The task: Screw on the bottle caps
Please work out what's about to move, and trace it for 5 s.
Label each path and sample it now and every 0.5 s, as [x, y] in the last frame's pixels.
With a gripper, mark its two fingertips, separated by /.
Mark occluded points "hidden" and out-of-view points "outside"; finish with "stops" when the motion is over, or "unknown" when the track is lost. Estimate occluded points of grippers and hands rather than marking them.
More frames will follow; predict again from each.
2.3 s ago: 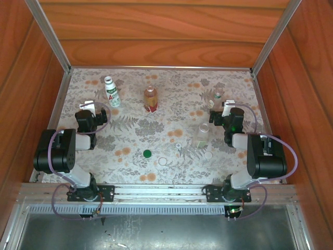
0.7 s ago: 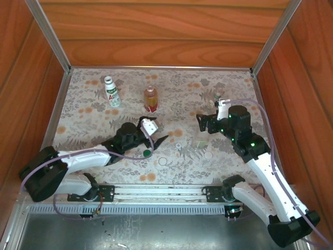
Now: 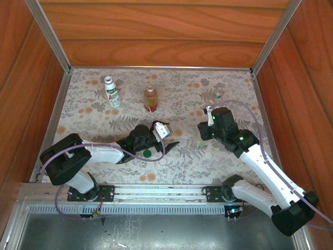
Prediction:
clear bottle with green label: [201, 135] [189, 129] [179, 124] [173, 126] [168, 127] stops
robot's left gripper: [170, 125]/[179, 142] [167, 125]/[176, 142] [152, 128]/[163, 143] [153, 129]/[163, 144] [153, 126]/[163, 140] [157, 119]/[166, 133] [165, 119]/[170, 132] [167, 120]/[171, 130] stops
robot's right gripper: [199, 126]/[207, 124] [195, 120]/[203, 118] [171, 112]/[178, 109] [161, 116]/[168, 113] [158, 115]/[172, 108] [169, 115]/[185, 109] [176, 119]/[192, 113] [178, 120]/[195, 116] [192, 140]/[210, 140] [204, 150]/[216, 153] [204, 152]/[212, 154]

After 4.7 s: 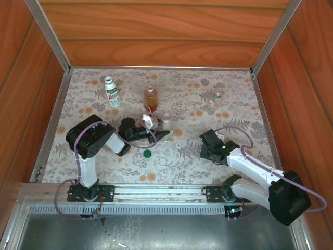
white bottle cap: hidden hidden hidden [206, 155] hidden hidden hidden hidden hidden hidden [167, 119]
robot's right gripper: [204, 151]/[214, 154] [203, 152]/[212, 155] [203, 152]/[211, 155] [196, 141]/[207, 143] [200, 154]/[211, 156] [200, 153]/[209, 155] [200, 152]/[208, 153] [190, 134]/[198, 134] [178, 117]/[186, 116] [165, 116]/[172, 114] [163, 119]/[170, 116]

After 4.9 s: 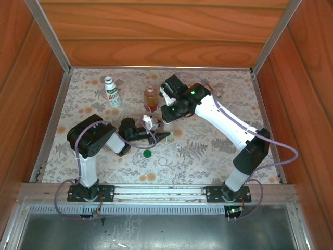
robot's right gripper: [163, 118]/[171, 115] [163, 120]/[170, 116] [163, 120]/[170, 116] [160, 122]/[173, 116] [164, 121]/[175, 118] [165, 118]/[170, 117] [165, 120]/[169, 120] [168, 127]/[170, 126] [169, 119]/[172, 119] [170, 123]/[170, 123] [172, 131]/[180, 125]

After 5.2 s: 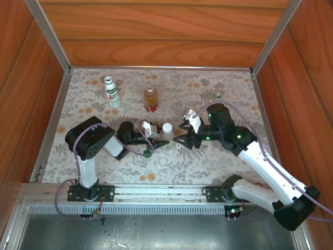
robot's left gripper: [168, 132]/[169, 142] [169, 137]/[169, 147] [169, 137]/[169, 148] [169, 133]/[170, 144] [169, 118]/[175, 126] [167, 120]/[172, 129] [167, 127]/[170, 137] [168, 130]/[170, 140] [167, 130]/[170, 140] [167, 126]/[170, 136] [167, 127]/[170, 137]
robot's right gripper: [174, 139]/[179, 128] [167, 139]/[167, 125] [165, 139]/[164, 129] [165, 134]/[166, 127] [170, 115]/[176, 112] [169, 120]/[181, 112] [175, 143]/[176, 127] [175, 140]/[175, 128] [175, 139]/[174, 131] [171, 134]/[175, 127] [170, 131]/[177, 130]

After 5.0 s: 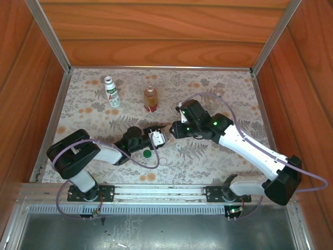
clear bottle with green label: [162, 133] [163, 129] [167, 136] [172, 130] [176, 115] [179, 91] [179, 87] stops
white bottle cap: [173, 130] [168, 124] [167, 127] [172, 119] [177, 103] [179, 79] hidden hidden hidden [181, 77] [181, 76]
robot's left gripper: [167, 127]/[170, 137] [165, 125]/[168, 136] [169, 131]/[168, 142] [168, 126]/[168, 143] [153, 111]/[165, 126] [144, 109]/[160, 119] [142, 111]/[158, 121] [136, 108]/[152, 117] [138, 99]/[152, 108] [144, 93]/[157, 102] [148, 91]/[158, 97]
robot's right gripper: [170, 131]/[177, 130] [169, 137]/[177, 124] [164, 138]/[169, 123] [163, 132]/[166, 124] [176, 104]/[183, 101] [177, 80]/[184, 78] [176, 75]/[183, 74] [173, 78]/[190, 73] [179, 90]/[195, 83] [183, 103]/[199, 96] [184, 106]/[201, 99]

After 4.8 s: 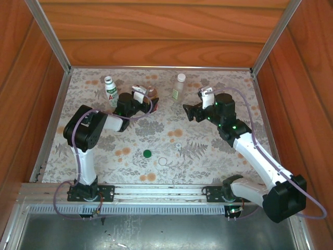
gold and red tea bottle: [151, 99] [152, 101] [162, 121] [164, 130] stops
robot's left gripper: [147, 91]/[158, 99] [151, 92]/[159, 99] [163, 112]/[166, 122] [164, 120]/[168, 135] [163, 121]/[168, 136] [165, 121]/[169, 134] [167, 122]/[170, 132] [166, 123]/[169, 133] stops
robot's right gripper: [184, 106]/[200, 98] [185, 108]/[202, 104] [189, 118]/[206, 115] [188, 117]/[204, 115] [185, 119]/[201, 117] [184, 119]/[200, 117] [184, 119]/[199, 118] [177, 134]/[191, 131] [176, 147]/[185, 144] [176, 147]/[182, 145] [175, 146]/[181, 144]

